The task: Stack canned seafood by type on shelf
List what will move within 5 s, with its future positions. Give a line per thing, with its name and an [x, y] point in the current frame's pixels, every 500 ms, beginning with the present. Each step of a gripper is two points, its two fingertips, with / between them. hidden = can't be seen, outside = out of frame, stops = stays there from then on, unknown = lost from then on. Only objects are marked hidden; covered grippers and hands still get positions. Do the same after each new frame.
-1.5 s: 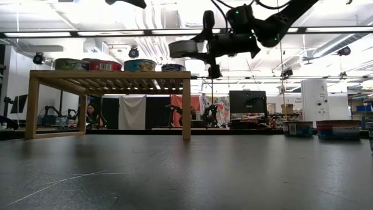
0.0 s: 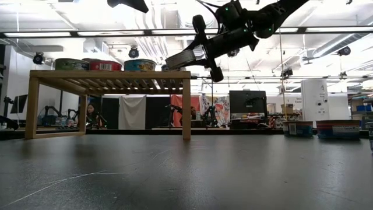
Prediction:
left gripper: [146, 13]/[148, 10] [146, 13]/[148, 10] [146, 13]/[148, 10] [146, 13]/[148, 10] [166, 27]/[168, 25] [172, 42]/[174, 40] [171, 51]/[173, 48] [172, 64]/[174, 62] [169, 65]/[172, 62] [168, 65]/[171, 63] [167, 67]/[169, 64]
right gripper: [181, 52]/[185, 64] [179, 54]/[186, 68] [177, 56]/[186, 72] [175, 52]/[186, 72] [176, 53]/[186, 72] [175, 45]/[183, 68] [177, 50]/[186, 73] [177, 48]/[186, 73] [178, 47]/[186, 73] [179, 45]/[187, 72] [179, 44]/[187, 71]

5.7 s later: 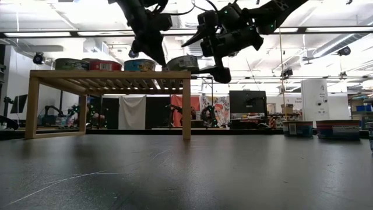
white-labelled seafood can: [183, 64] [186, 63] [188, 61] [191, 59] [195, 61] [190, 59] [182, 61] [174, 63] [177, 67] stops
left gripper: [164, 68]/[167, 65] [169, 67]/[172, 64] [174, 66]/[176, 63] [179, 65]/[181, 62] [176, 54]/[178, 52] [171, 37]/[174, 35] [168, 9]/[171, 6] outside outside outside outside
right gripper: [181, 46]/[188, 73] [181, 45]/[188, 72] [180, 45]/[187, 71] [180, 44]/[187, 69] [180, 47]/[188, 69] [181, 50]/[187, 66] [177, 51]/[184, 65] [170, 54]/[177, 67] [170, 53]/[180, 78] [168, 56]/[180, 77] [170, 53]/[183, 74]

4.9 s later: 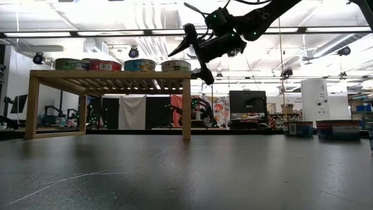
right gripper: [168, 57]/[182, 77] [177, 41]/[186, 61] [184, 52]/[190, 63] [192, 64]/[194, 66] [197, 60]/[199, 63] [202, 57]/[204, 60] [205, 55]/[207, 58] outside outside outside outside

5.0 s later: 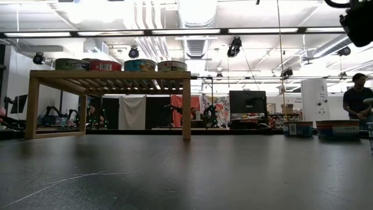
dark blue tuna can: [372, 138] [372, 138] [372, 138] [356, 138] [292, 137] [256, 135] [256, 135] [233, 137] [217, 138] stops
left gripper: outside outside outside outside outside outside [122, 75]/[125, 72] [127, 73]/[130, 69] [132, 49]/[134, 42] [163, 50]/[167, 41] [206, 79]/[214, 69]
right gripper: outside outside outside outside [293, 121]/[298, 121] [258, 112]/[264, 114] [265, 123]/[271, 124] [246, 126]/[252, 128] [232, 114]/[238, 116] [246, 105]/[251, 107] [263, 102]/[268, 104]

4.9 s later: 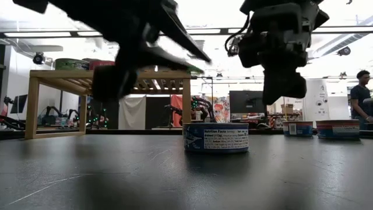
dark blue tuna can: [216, 138] [216, 138] [214, 138] [218, 130] [236, 122] [262, 138] [268, 138] [269, 138] [269, 138] [267, 138] [258, 129]
left gripper: [203, 72]/[211, 61] [216, 108]/[224, 99] [204, 122]/[211, 115] [199, 126]/[206, 119] [196, 129]/[203, 121] [203, 107]/[211, 97] [231, 95]/[237, 85] [257, 96]/[259, 90] [244, 121]/[247, 118] [241, 122]/[244, 120] [237, 127]/[240, 123]
right gripper: [263, 103]/[269, 105] [263, 97]/[268, 99] [254, 97]/[259, 99] [239, 90]/[247, 102] [234, 71]/[254, 92] [260, 85]/[283, 120] [299, 100]/[316, 117] [295, 106]/[302, 109] [298, 109]/[304, 111] [289, 100]/[295, 103] [276, 81]/[287, 103]

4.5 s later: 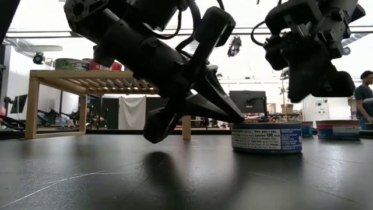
dark blue tuna can: [267, 138] [258, 129] [249, 120] [241, 116] [228, 117] [218, 117] [219, 106] [240, 56] [225, 16] [203, 10] [190, 25]
left gripper: [241, 122]/[244, 120] [237, 127]/[240, 123] [233, 131]/[236, 127] [234, 131]/[237, 128] [238, 130]/[242, 126] [237, 131]/[240, 128] [233, 119]/[237, 116] [219, 65]/[222, 61] outside outside outside
right gripper: [289, 100]/[295, 103] [276, 81]/[287, 103] [264, 63]/[279, 103] [255, 63]/[271, 106] [243, 87]/[258, 115] [226, 103]/[241, 116] [233, 100]/[242, 107] [253, 43]/[260, 52] outside outside outside

